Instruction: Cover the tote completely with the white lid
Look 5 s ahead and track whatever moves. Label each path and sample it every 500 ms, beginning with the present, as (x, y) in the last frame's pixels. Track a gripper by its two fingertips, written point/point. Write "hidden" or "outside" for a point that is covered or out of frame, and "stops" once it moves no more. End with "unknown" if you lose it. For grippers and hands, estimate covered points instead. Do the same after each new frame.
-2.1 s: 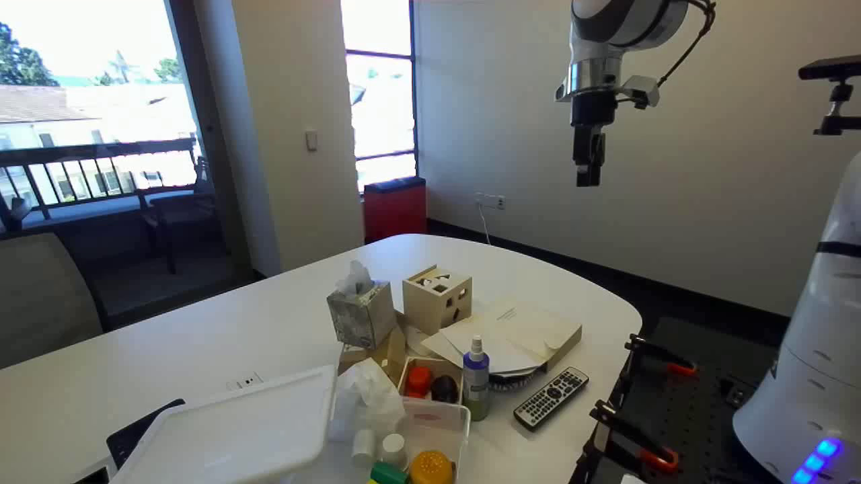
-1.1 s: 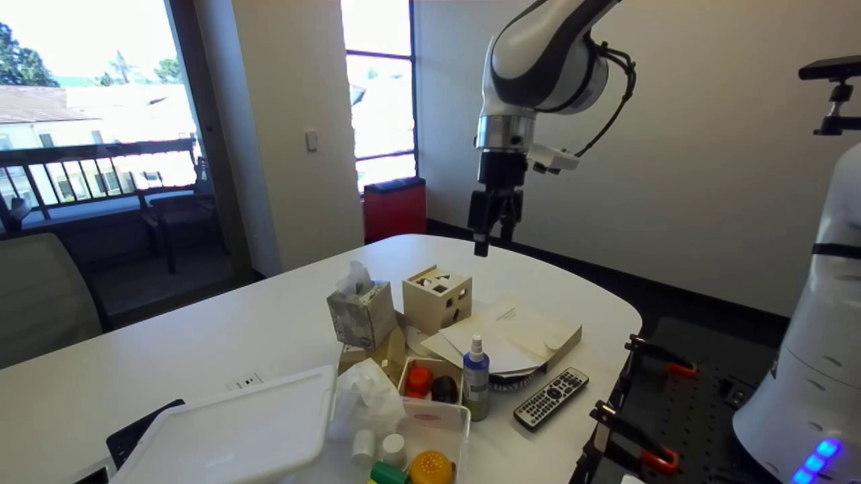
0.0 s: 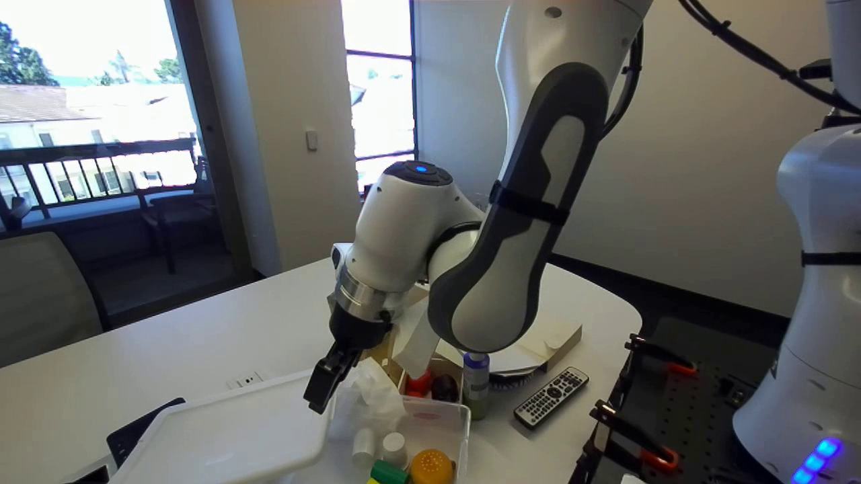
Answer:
white plastic lid: (230, 433) (230, 433) (230, 434) (229, 436) (230, 437) (235, 438) (241, 439) (248, 436) (257, 429) (270, 426) (277, 427)
gripper: (348, 362)/(318, 405) (310, 385)/(275, 431) (307, 376)/(270, 417) (318, 378)/(285, 421) (331, 382)/(300, 427) (336, 397)/(305, 445) (343, 398)/(313, 447) (359, 379)/(330, 424) (377, 385)/(349, 429) (384, 397)/(355, 443) (385, 399)/(356, 443)

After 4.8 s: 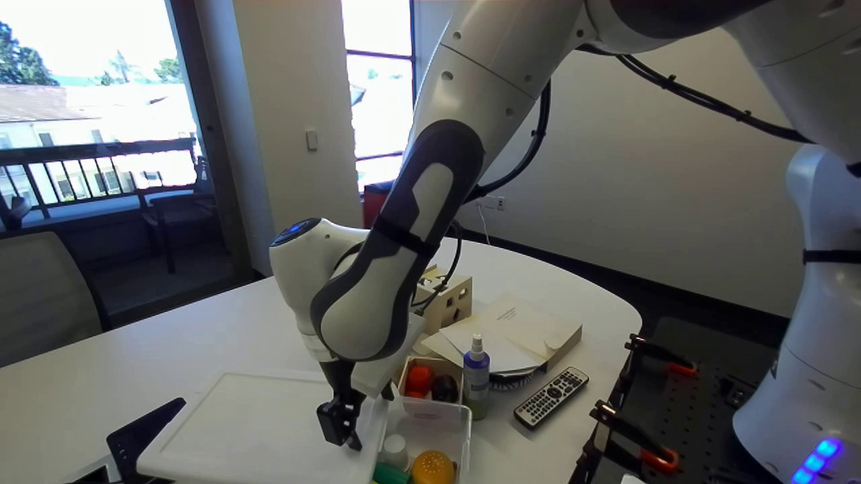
white plastic lid: (276, 426) (278, 427) (285, 429) (298, 430) (309, 432) (324, 429) (335, 429) (344, 430) stops
gripper: (385, 399)/(356, 444) (385, 396)/(355, 440) (400, 396)/(371, 441) (409, 401)/(382, 447) (422, 397)/(397, 443) (438, 399)/(416, 446) (448, 407)/(428, 457) (455, 408)/(437, 458) (463, 407)/(448, 459) (450, 403)/(431, 451) (435, 383)/(413, 426)

